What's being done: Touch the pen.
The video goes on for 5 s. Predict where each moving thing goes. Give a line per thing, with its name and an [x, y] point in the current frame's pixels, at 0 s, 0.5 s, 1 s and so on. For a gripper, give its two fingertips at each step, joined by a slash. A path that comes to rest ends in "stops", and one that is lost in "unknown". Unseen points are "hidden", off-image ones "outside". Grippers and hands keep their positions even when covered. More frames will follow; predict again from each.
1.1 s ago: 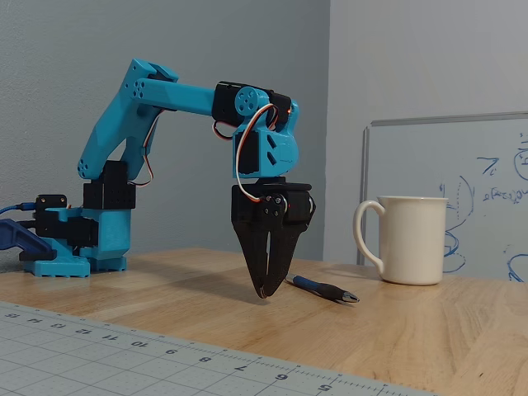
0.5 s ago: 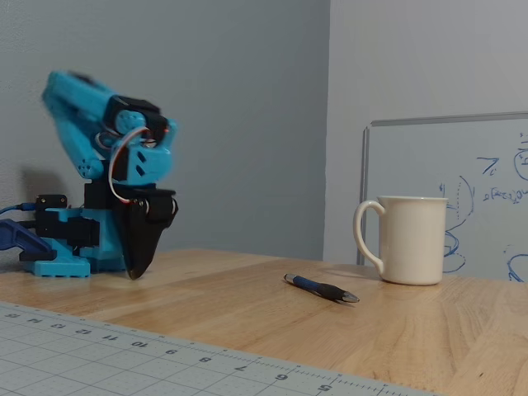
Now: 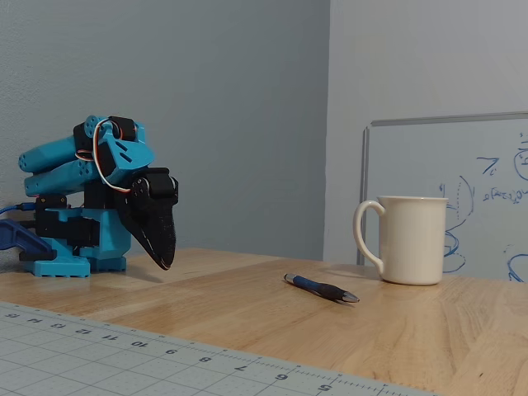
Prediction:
black gripper: [164, 269]/[168, 267] [164, 269]/[168, 267] [174, 240]/[178, 238] [184, 212]/[187, 209] [208, 133]/[210, 126] [278, 85]/[280, 78] [361, 166]/[365, 160] [346, 246]/[350, 241] [336, 277]/[341, 273] [335, 284]/[341, 281] [335, 284]/[341, 281]

